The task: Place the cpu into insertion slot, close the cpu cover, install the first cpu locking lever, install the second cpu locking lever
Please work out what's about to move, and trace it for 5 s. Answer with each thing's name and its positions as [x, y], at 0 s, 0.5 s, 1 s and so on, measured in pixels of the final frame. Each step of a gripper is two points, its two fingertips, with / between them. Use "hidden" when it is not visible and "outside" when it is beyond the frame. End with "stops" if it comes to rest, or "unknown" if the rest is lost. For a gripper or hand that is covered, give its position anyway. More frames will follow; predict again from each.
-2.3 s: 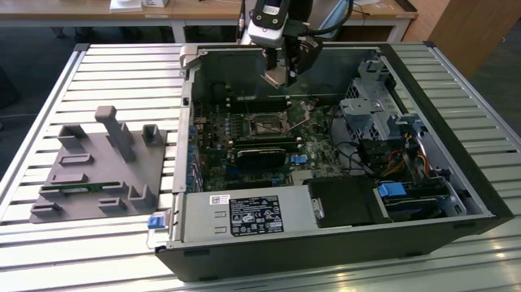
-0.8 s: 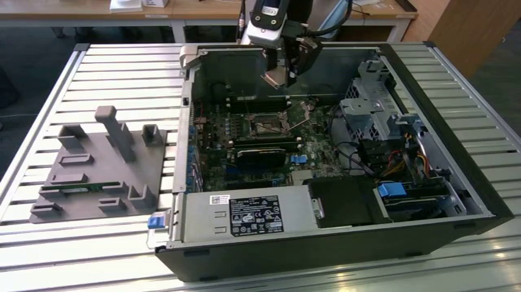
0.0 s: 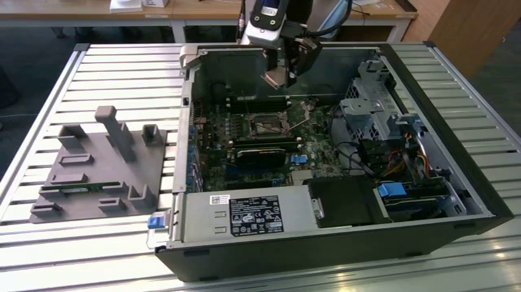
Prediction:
silver CPU chip: [276, 77] [276, 79] [276, 80] [277, 82] [277, 84] stops
gripper: [290, 104]/[273, 91] [290, 105]/[274, 91] [289, 107]/[275, 92] [289, 110]/[276, 94] [289, 111]/[277, 96] [289, 112]/[276, 97] stops

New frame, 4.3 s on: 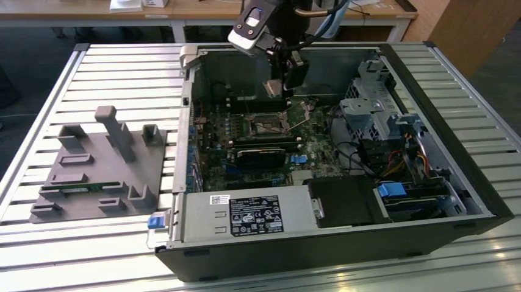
silver CPU chip: [277, 87] [277, 87] [277, 89] [277, 92] [277, 95] [277, 96] [277, 97] stops
gripper: [288, 116]/[278, 99] [288, 116]/[278, 100] [287, 117]/[278, 101] [287, 120]/[279, 103] [286, 123]/[280, 106] [285, 125]/[280, 108] stops

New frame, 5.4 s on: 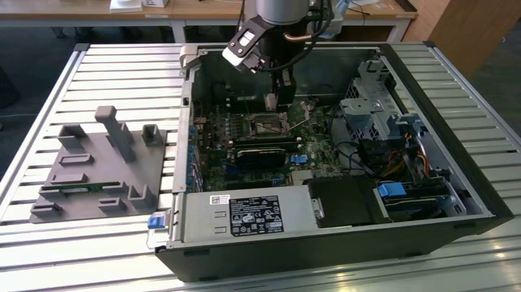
silver CPU chip: [276, 101] [275, 103] [275, 105] [274, 107] [274, 108] stops

